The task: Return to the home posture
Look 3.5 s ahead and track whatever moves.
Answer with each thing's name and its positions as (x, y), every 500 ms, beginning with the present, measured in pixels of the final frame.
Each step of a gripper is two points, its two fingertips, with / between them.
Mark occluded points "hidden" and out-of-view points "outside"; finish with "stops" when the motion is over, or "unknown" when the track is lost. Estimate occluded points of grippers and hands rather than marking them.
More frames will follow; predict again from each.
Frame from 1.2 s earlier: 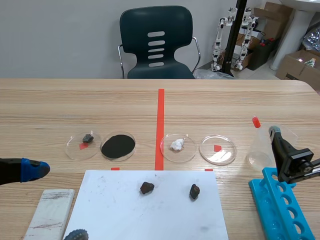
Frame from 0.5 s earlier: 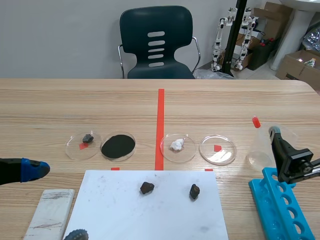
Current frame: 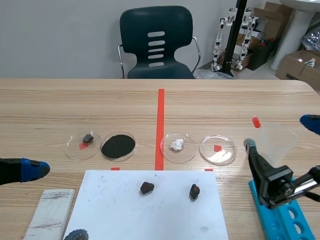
right gripper: (249, 142)/(302, 119) (228, 193)/(285, 150) (224, 219)/(283, 165) (223, 223)/(282, 169) stops

